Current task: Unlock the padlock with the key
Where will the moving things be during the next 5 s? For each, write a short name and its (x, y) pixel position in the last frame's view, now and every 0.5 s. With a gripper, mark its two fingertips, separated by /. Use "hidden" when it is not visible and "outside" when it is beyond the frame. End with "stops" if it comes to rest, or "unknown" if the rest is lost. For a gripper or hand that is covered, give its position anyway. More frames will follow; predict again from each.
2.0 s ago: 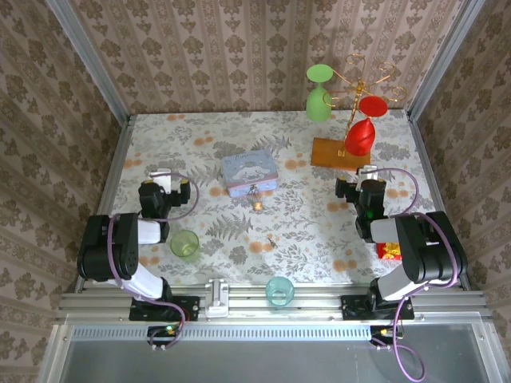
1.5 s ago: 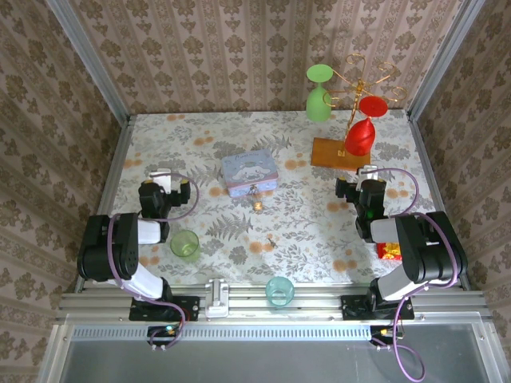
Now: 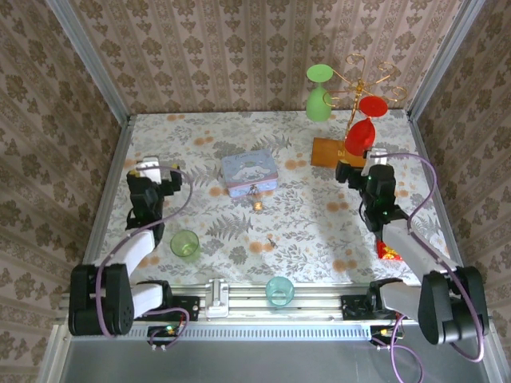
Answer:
small silver key: (271, 242) hidden hidden hidden hidden hidden (275, 235) (263, 211) hidden hidden hidden
robot's left gripper: (141, 169)/(171, 166) (182, 170)/(204, 166) (219, 196)/(238, 201) (222, 205)/(242, 209) (221, 205)/(241, 209) (221, 206)/(241, 210) (223, 205)/(242, 209) (235, 194)/(244, 194) (255, 198)/(261, 197) stops
robot's right gripper: (344, 161)/(373, 163) (278, 205)/(300, 196) (268, 240)/(280, 233) (269, 246)/(279, 240) (269, 248)/(277, 243) (275, 245)/(279, 243) (280, 239)/(280, 239) (268, 214)/(268, 214) (262, 204)/(262, 204) (260, 206)/(260, 206) (258, 211)/(258, 211)

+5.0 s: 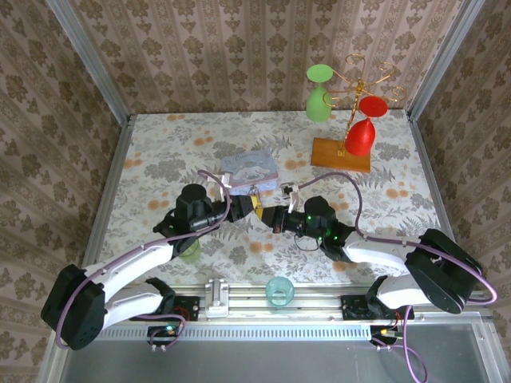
robot's left gripper: (255, 200)/(257, 200) (250, 202)/(256, 203) (247, 205)/(255, 206) (244, 204)/(254, 205) (248, 203)/(255, 203) (250, 203)/(251, 203) (249, 202)/(249, 202) (260, 194)/(260, 194) (262, 195)/(262, 195) stops
robot's right gripper: (258, 211)/(258, 211) (260, 209)/(260, 209) (258, 212)/(258, 212) (256, 212)/(256, 212) (255, 209)/(255, 209) (253, 207)/(253, 207) (249, 211)/(259, 211) (260, 207)/(265, 202) (260, 203)/(262, 200) (266, 201)/(267, 199) (267, 199)/(267, 198)

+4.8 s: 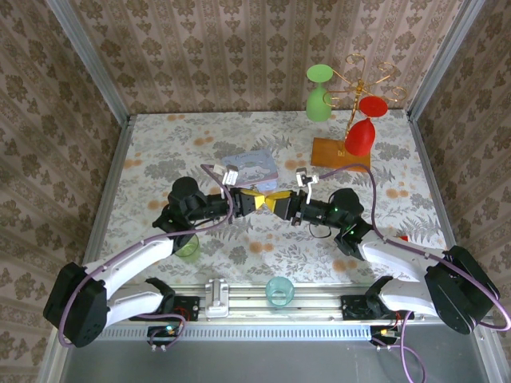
small silver key: hidden hidden (266, 200) (265, 199) (263, 197) (263, 197) (264, 198) (274, 203) (279, 208) (280, 211) (280, 212)
robot's left gripper: (265, 198)/(265, 198) (265, 196)/(267, 200) (261, 192)/(264, 195) (263, 194)/(263, 194) (263, 190)/(263, 190) (262, 189)/(262, 189) (260, 187)/(265, 194) (243, 189)/(260, 192) (247, 203)/(262, 201) (250, 197)/(261, 197) (254, 197)/(259, 197)
robot's right gripper: (266, 200)/(267, 198) (268, 199)/(268, 199) (269, 201)/(269, 201) (269, 201)/(269, 201) (266, 198)/(267, 196) (267, 196)/(267, 196) (266, 197)/(266, 197) (279, 204)/(280, 204) (283, 211)/(283, 211) stops

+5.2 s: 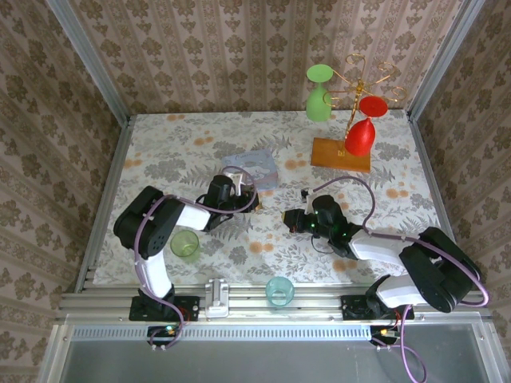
small brass padlock: (257, 201) (256, 201) (255, 201) (255, 196) (255, 195) (255, 193) (255, 191) (255, 190) (255, 190) (254, 191) (253, 196)
small silver key: (280, 213) (275, 210) (266, 210) (263, 208) (262, 205) (263, 199) (261, 196) (261, 196) (260, 194) (262, 195) (265, 200)
robot's left gripper: (256, 197)/(259, 197) (255, 196)/(255, 196) (254, 196)/(254, 196) (254, 191)/(254, 191) (254, 190)/(254, 190) (254, 188)/(254, 188) (253, 186)/(253, 186) (252, 184)/(252, 184) (252, 183)/(252, 183) (252, 183)/(252, 183) (251, 191)/(251, 191)
robot's right gripper: (283, 215)/(284, 215) (277, 210)/(277, 210) (268, 211)/(268, 211) (266, 212)/(266, 212) (267, 207)/(267, 207) (267, 201)/(267, 201) (265, 199)/(265, 199) (264, 198)/(264, 198) (263, 195)/(264, 195) (265, 197)/(265, 198) (269, 203)/(269, 204)

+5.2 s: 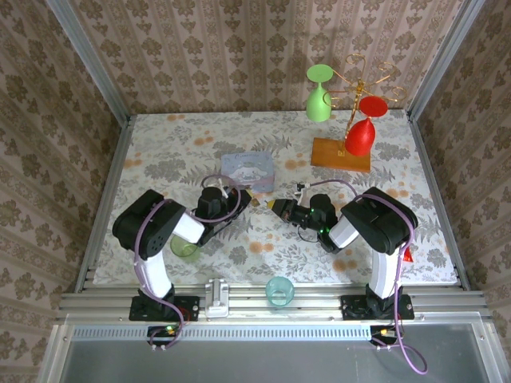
light blue tin box: (248, 172) (247, 173) (247, 175) (247, 175) (247, 175) (248, 175) (248, 169) (246, 165) (246, 164) stops
small brass padlock: (253, 199) (254, 202) (253, 204) (254, 205) (255, 206) (256, 204) (257, 195) (257, 191) (256, 189) (256, 188) (255, 184)
small silver key: (266, 202) (266, 203) (266, 203) (264, 205) (266, 207) (266, 209) (264, 207) (264, 195) (263, 192) (263, 191) (261, 189)
robot's left gripper: (252, 194)/(252, 194) (249, 203)/(253, 202) (251, 203)/(257, 201) (253, 202)/(259, 201) (254, 202)/(258, 201) (256, 201)/(257, 200) (257, 192)/(257, 192) (256, 189)/(257, 188) (255, 186)/(255, 185) stops
robot's right gripper: (269, 203)/(269, 203) (269, 204)/(270, 204) (270, 205)/(270, 205) (270, 206)/(270, 206) (271, 208)/(271, 208) (271, 212)/(271, 212) (268, 210)/(268, 210) (269, 198)/(269, 198) (267, 195)/(267, 195) stops

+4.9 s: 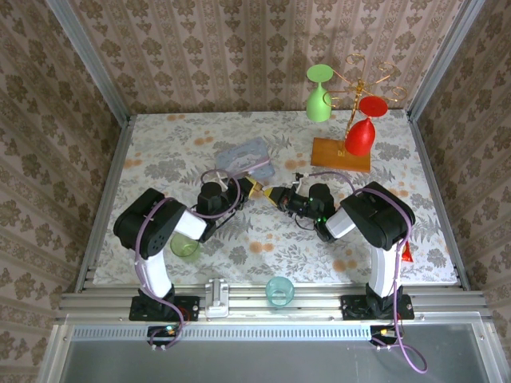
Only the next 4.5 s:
light blue tin box: (245, 160) (244, 160) (244, 162) (245, 163) (251, 166) (262, 176) stops
small brass padlock: (255, 185) (254, 183) (254, 184) (254, 186) (259, 186) (264, 183) (262, 195) (263, 204) stops
small silver key: (261, 189) (260, 188) (261, 189) (261, 190) (266, 192) (275, 198) (276, 204) (268, 213) (270, 212) (273, 208)
green translucent cup: (184, 244) (184, 244) (184, 244) (184, 244) (184, 244) (184, 244) (184, 245) (182, 247) (176, 251) (176, 251)
robot's left gripper: (255, 182)/(255, 181) (253, 180)/(254, 179) (253, 182)/(253, 182) (253, 183)/(254, 182) (258, 183)/(258, 183) (262, 178)/(262, 178) (260, 197)/(260, 196) (256, 204)/(259, 200) (265, 196)/(267, 194) (273, 196)/(275, 197)
robot's right gripper: (265, 192)/(265, 192) (264, 190)/(264, 190) (266, 191)/(266, 191) (264, 193)/(264, 194) (270, 193)/(270, 194) (278, 201)/(278, 201) (282, 204)/(282, 204) (270, 216)/(270, 215) (273, 214)/(273, 214) (275, 210)/(275, 210)

